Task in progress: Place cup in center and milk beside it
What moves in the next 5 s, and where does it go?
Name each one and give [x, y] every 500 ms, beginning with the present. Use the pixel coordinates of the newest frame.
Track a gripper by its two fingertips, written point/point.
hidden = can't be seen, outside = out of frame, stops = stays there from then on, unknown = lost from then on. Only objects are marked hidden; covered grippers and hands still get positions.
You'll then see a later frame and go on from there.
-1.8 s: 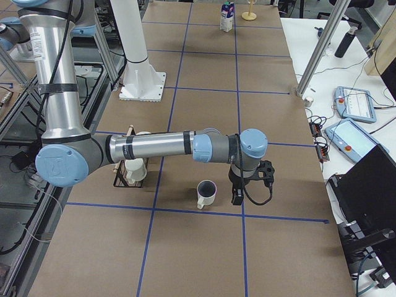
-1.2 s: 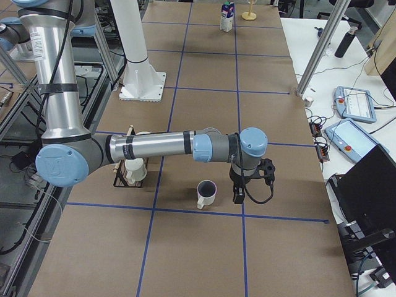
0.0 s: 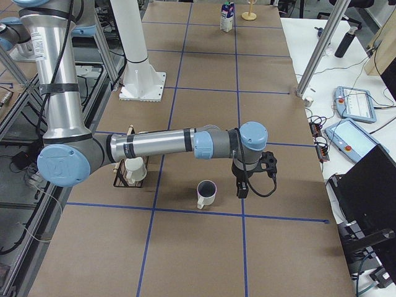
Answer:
white mug with dark interior: [206, 194] [206, 194] [206, 194] [206, 194] [206, 194] [219, 180] [234, 148] [248, 100] [243, 90] [234, 87] [231, 86]
robot's right gripper: [237, 174]/[239, 195] [228, 177]/[231, 197] [211, 184]/[216, 203] [208, 190]/[213, 209] [210, 194]/[212, 202] [218, 189]/[218, 189] [252, 147]/[252, 147] [254, 98]/[254, 99] [242, 88]/[242, 88] [235, 86]/[235, 86] [233, 84]/[234, 87]

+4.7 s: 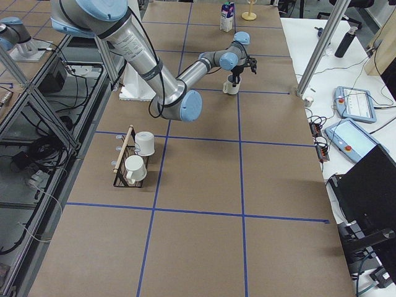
robot's left gripper: outside outside outside outside outside outside/[226, 3] outside/[226, 5] [231, 2]/[225, 7] [229, 3]/[223, 8] [228, 4]/[223, 9] [227, 7]/[224, 9]
robot's right gripper: [234, 86]/[234, 87] [234, 81]/[235, 87] [243, 79]/[244, 91] [246, 87]/[247, 99] stops

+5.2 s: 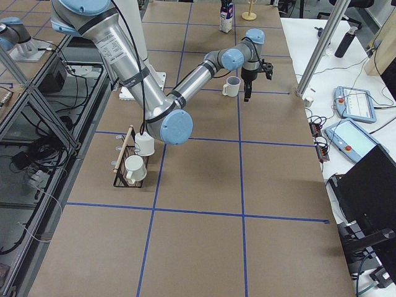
blue and white milk carton: [226, 18] [232, 22] [237, 26] hidden hidden hidden hidden hidden hidden [238, 74] [238, 74]
robot's left gripper: [227, 7]/[225, 9] [232, 3]/[230, 5] [240, 10]/[239, 12] [239, 32]/[239, 35] [245, 54]/[245, 57] [241, 60]/[242, 63] [240, 53]/[241, 59] [247, 33]/[247, 38] [251, 14]/[249, 20] [240, 7]/[240, 13] [232, 3]/[233, 8]
robot's right gripper: [245, 90]/[246, 101] [245, 89]/[245, 101] [242, 89]/[243, 101] [241, 91]/[241, 103] [240, 92]/[241, 104] [240, 92]/[241, 104] [239, 93]/[240, 105] [238, 100]/[238, 112] [244, 121]/[247, 136] [248, 150]/[250, 167] [246, 167]/[245, 187]

